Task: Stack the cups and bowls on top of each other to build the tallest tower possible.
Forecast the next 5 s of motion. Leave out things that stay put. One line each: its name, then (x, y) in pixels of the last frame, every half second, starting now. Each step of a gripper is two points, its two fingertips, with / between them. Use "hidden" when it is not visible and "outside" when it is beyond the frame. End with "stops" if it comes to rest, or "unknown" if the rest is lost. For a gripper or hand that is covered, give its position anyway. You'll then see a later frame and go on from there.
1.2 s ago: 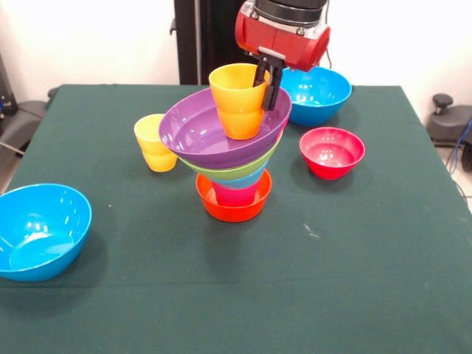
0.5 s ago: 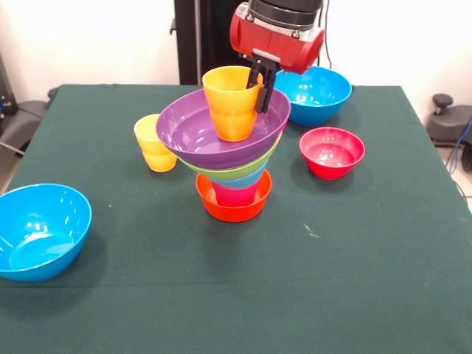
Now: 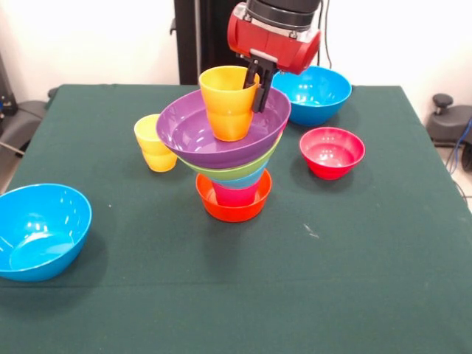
yellow cup: (229, 103) (221, 103) (221, 104) (222, 104) (220, 105) stops
gripper: (254, 110)/(254, 110) (265, 116)/(237, 104) (262, 116)/(234, 104) (268, 108)/(239, 97) (272, 98)/(241, 87) (273, 98)/(242, 88) (271, 93)/(242, 82) (269, 83)/(240, 70) (273, 68)/(244, 54) (314, 57)/(282, 43) (382, 46)/(348, 33)

